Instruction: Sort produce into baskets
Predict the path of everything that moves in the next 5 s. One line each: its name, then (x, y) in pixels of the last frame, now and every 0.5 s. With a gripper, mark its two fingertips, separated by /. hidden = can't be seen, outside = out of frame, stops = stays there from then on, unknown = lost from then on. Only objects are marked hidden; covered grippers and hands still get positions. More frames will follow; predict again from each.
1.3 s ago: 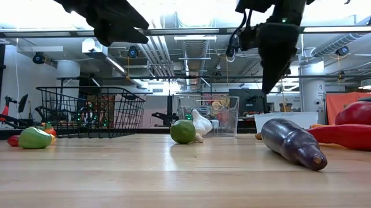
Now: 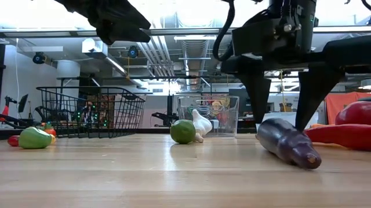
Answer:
purple eggplant: (287, 143) (256, 110) (225, 78) (202, 59) (205, 81) (208, 109) (211, 125) stops
robot's left gripper: (149, 39)/(149, 28) (149, 39)/(149, 28) (144, 19)/(142, 4) (116, 17)/outside (73, 55)/(71, 38) (66, 56)/(64, 41) (13, 58)/(9, 36) outside outside outside outside
robot's right gripper: (298, 130)/(262, 123) (283, 133)/(263, 129) (244, 80)/(237, 80) (212, 63)/(218, 65) (214, 85)/(219, 87) (211, 90)/(219, 92) (209, 85)/(217, 87) (200, 76)/(208, 80) (198, 74)/(206, 78) stops

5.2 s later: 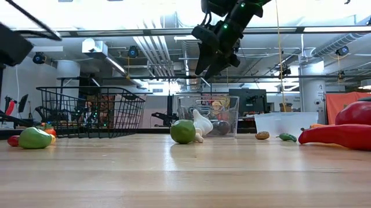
orange: hidden hidden hidden hidden hidden (95, 49) (97, 73) (100, 105) (104, 120) (116, 125) (120, 125)
robot's left gripper: outside outside outside outside (75, 31)/(70, 25) (102, 42)/(104, 43) (113, 70)/(118, 71) (107, 104)/(111, 105) (106, 109)/(111, 112) (110, 95)/(116, 98) (127, 45)/(131, 40)
robot's right gripper: (198, 74)/(205, 78) (198, 74)/(205, 78) (197, 74)/(205, 78) (198, 74)/(205, 78) (203, 75)/(210, 79) (218, 63)/(224, 68) (224, 60)/(229, 64) (230, 72)/(236, 74) (228, 69)/(234, 72) (226, 59)/(233, 64) (280, 56)/(289, 62)

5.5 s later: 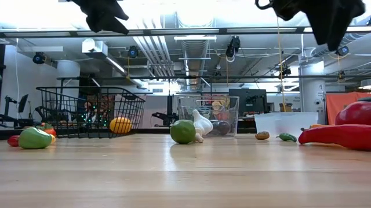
large red tomato: (359, 120) (359, 120) (359, 120) (359, 120) (357, 120) (355, 120) (337, 111) (256, 65) (209, 43) (180, 30) (177, 22)
robot's left gripper: (128, 32)/(128, 20) (128, 24)/(125, 5) (125, 22)/(122, 2) (129, 31)/(128, 14) (130, 32)/(129, 16) (130, 33)/(129, 18) (129, 36)/(129, 23) (143, 20)/outside (161, 32)/(151, 4) (165, 32)/outside (174, 36)/(166, 2)
robot's right gripper: (326, 44)/(336, 50) (347, 61)/(359, 62) (350, 92)/(367, 92) (352, 108)/outside (351, 119)/outside (349, 119)/(368, 118) (327, 104)/(344, 106) (245, 45)/(253, 64) (196, 25)/(200, 46) (183, 13)/(187, 32) (180, 1)/(183, 21)

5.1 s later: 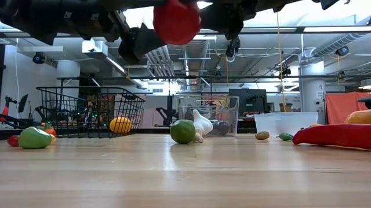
large red tomato: (177, 20) (178, 21) (154, 35) (130, 50) (114, 71) (102, 95) (96, 111) (93, 121) (88, 123) (85, 124) (84, 124)
robot's left gripper: (176, 35)/(168, 1) (176, 33)/(168, 3) (171, 37)/(163, 9) (131, 53)/(137, 40) (102, 70)/(112, 71) (92, 92)/(100, 96) (90, 112)/(96, 118) (90, 117)/(96, 123) (92, 106)/(100, 113) (123, 59)/(132, 57) (139, 37)/(137, 30)
robot's right gripper: (180, 1)/(183, 21) (181, 2)/(183, 21) outside/(187, 24) outside/(203, 20) (196, 26)/(204, 41) (197, 37)/(206, 48) (198, 48)/(207, 58) (198, 45)/(206, 58) (198, 43)/(206, 58) (214, 50)/(226, 64) (257, 64)/(271, 72)

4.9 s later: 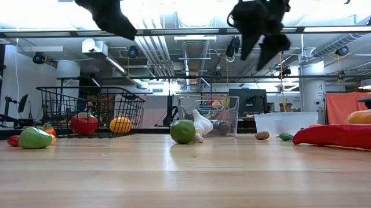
small brown potato: (262, 136) (262, 136) (262, 136) (262, 135) (261, 135) (267, 127) (275, 117) (283, 108) hidden hidden hidden
robot's left gripper: (135, 39)/(136, 33) (146, 39)/(140, 30) (146, 39)/(140, 32) (147, 39)/(141, 31) (147, 38)/(142, 31) (147, 39)/(142, 30) (148, 37)/(144, 27) (148, 37)/(144, 27) (145, 42)/(146, 38) (139, 48)/(146, 46) (142, 51)/(143, 37)
robot's right gripper: (247, 61)/(260, 70) (276, 78)/(275, 85) (265, 112)/(264, 111) (263, 137)/(261, 133) (261, 139)/(260, 136) (256, 127)/(255, 127) (247, 80)/(249, 80) (278, 103)/(281, 102) (274, 117)/(278, 117) (276, 118)/(281, 117) (263, 111)/(271, 111)

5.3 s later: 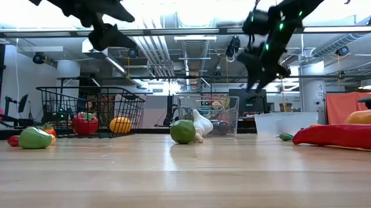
light green pepper piece: (35, 139) (35, 139) (35, 139) (35, 139) (35, 139) (37, 138) (46, 135) (55, 133) hidden hidden hidden
robot's left gripper: (134, 45)/(132, 22) (114, 73)/(111, 42) (41, 100)/(36, 96) (39, 113)/(24, 127) (45, 126)/(25, 142) (42, 130)/(21, 148) (42, 133)/(21, 151) (40, 139)/(32, 145) (139, 76)/(138, 77) outside outside
robot's right gripper: (248, 89)/(255, 91) (236, 68)/(241, 72) (235, 67)/(241, 71) (235, 67)/(241, 71) (235, 67)/(241, 71) (236, 67)/(241, 72) (236, 67)/(241, 72) (237, 69)/(242, 73) (231, 72)/(235, 76) (214, 33)/(214, 40) outside

